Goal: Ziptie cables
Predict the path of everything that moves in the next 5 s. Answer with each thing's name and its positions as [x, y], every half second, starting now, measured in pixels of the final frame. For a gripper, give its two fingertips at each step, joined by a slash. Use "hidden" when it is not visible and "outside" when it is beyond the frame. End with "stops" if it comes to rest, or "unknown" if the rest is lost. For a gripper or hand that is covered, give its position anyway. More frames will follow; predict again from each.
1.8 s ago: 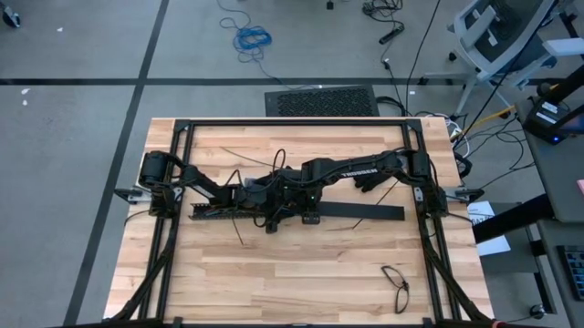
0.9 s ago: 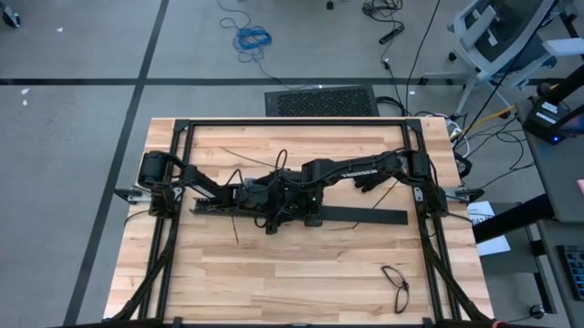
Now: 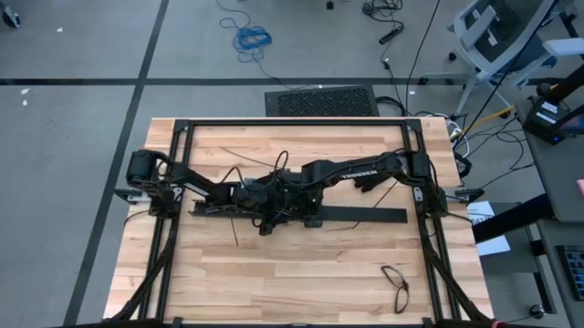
robot's left gripper: [290, 205]/[288, 223] [281, 204]/[279, 221] [269, 205]/[267, 223] [277, 205]/[275, 222] [281, 205]/[281, 222] stops

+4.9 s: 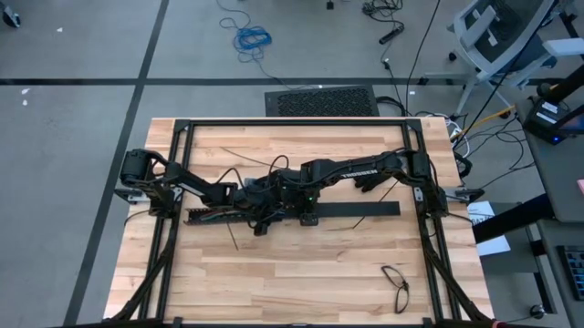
black zip tie: [230, 230] [224, 231] [219, 233] [216, 232] [215, 231] stops

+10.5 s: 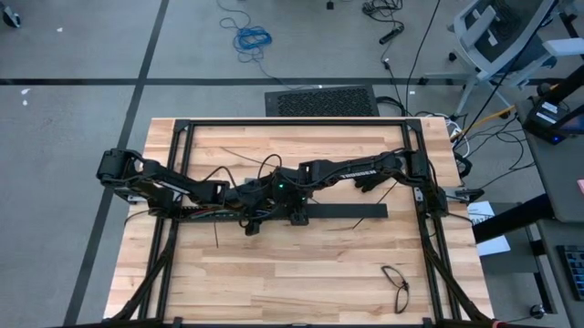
robot's left gripper: [272, 205]/[272, 218] [272, 205]/[272, 218] [271, 209]/[271, 222] [274, 209]/[273, 222] [273, 205]/[273, 218] [273, 205]/[273, 218] [273, 202]/[273, 216] [271, 197]/[272, 219] [270, 191]/[271, 213] [269, 197]/[272, 217] [269, 199]/[273, 216]

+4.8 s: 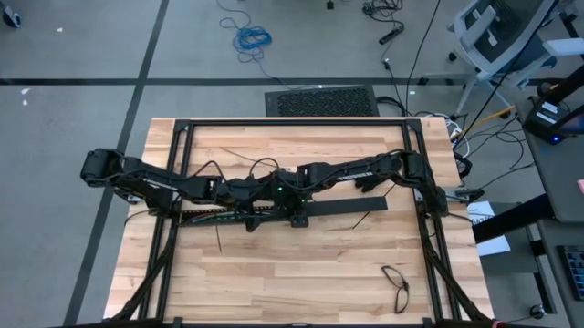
robot's left gripper: [269, 200]/[273, 218] [271, 202]/[272, 206] [278, 211]/[278, 211] [278, 213]/[278, 213] [278, 212]/[278, 212] [277, 213]/[277, 213] [277, 213]/[277, 213] [277, 213]/[277, 213] [277, 212]/[278, 214] [277, 208]/[279, 218] [273, 206]/[275, 216]

